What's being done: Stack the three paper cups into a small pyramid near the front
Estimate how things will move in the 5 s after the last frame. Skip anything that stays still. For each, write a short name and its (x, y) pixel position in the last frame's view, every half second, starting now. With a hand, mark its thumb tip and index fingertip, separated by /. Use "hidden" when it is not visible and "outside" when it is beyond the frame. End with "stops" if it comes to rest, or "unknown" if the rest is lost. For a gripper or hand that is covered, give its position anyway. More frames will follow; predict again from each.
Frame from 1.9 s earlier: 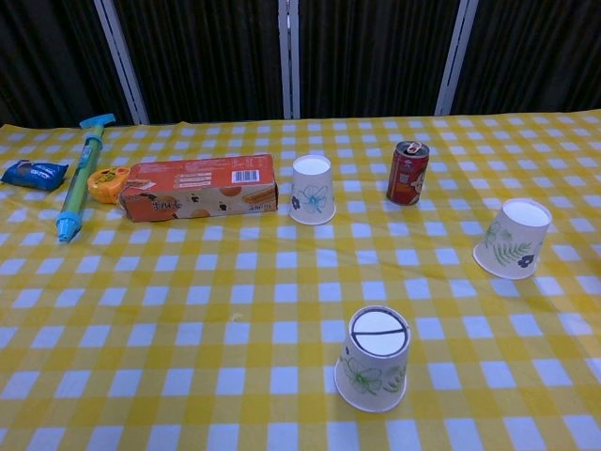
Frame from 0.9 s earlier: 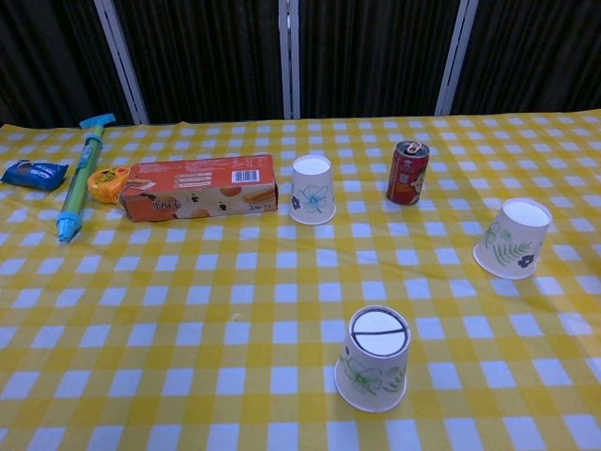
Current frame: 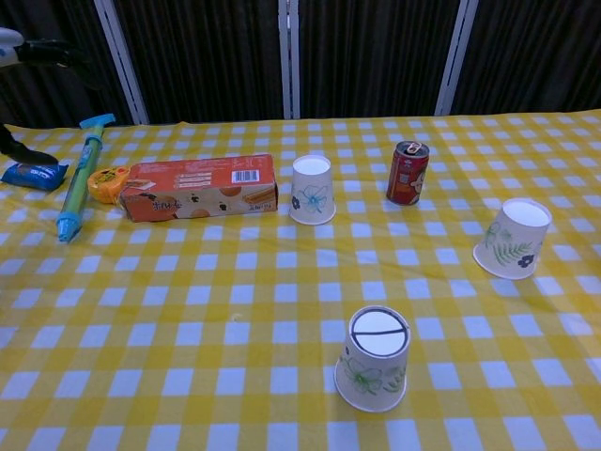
paper cup with blue flower: (312, 191) (312, 191) (312, 191) (312, 191) (312, 191) (313, 188) (307, 195) (269, 270) (255, 343) (280, 362) (302, 366)
left robot hand: (56, 161)/(100, 87) (175, 157)/(209, 112) (252, 168)/(279, 134) (286, 178)/(310, 144) (304, 188)/(325, 153) (306, 183)/(323, 156) (290, 188)/(323, 160) (243, 265)/(290, 235) (223, 339)/(280, 308) (251, 360)/(306, 329) (274, 365)/(327, 334)

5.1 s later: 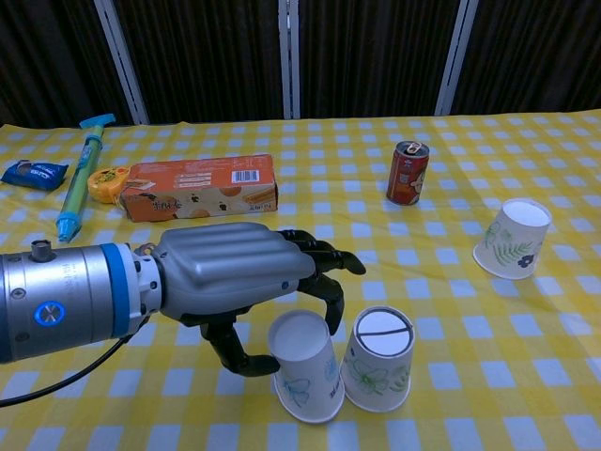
paper cup with green fern: (513, 239) (513, 239) (513, 239) (513, 239) (513, 239) (513, 239) (513, 239) (507, 231) (457, 201) (375, 202) (358, 260)
left robot hand: (279, 365)/(331, 335) (216, 332)/(288, 262) (79, 278)/(147, 170) outside outside outside outside outside outside outside outside
right robot hand: outside outside outside (599, 183)/(564, 120) (552, 211)/(507, 150) (526, 230)/(482, 178) (529, 235)/(498, 196) (522, 227)/(501, 197) (480, 196)/(452, 162) (412, 201)/(364, 149) (396, 267)/(342, 210)

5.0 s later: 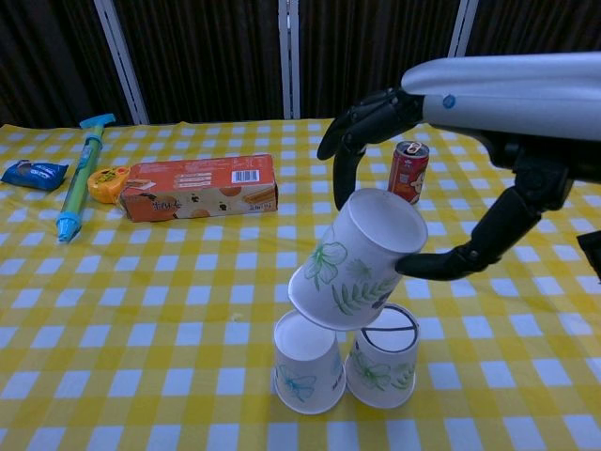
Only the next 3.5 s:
paper cup with green fern: (358, 260) (364, 281) (382, 293) (384, 302) (376, 304) (367, 302) stops
right robot hand: (396, 267)/(342, 210) (398, 289)/(347, 236) (414, 303)/(365, 252) (415, 312)/(365, 260) (409, 315)/(355, 260) (415, 312)/(340, 233) (477, 266)/(394, 164) (556, 203)/(479, 92)

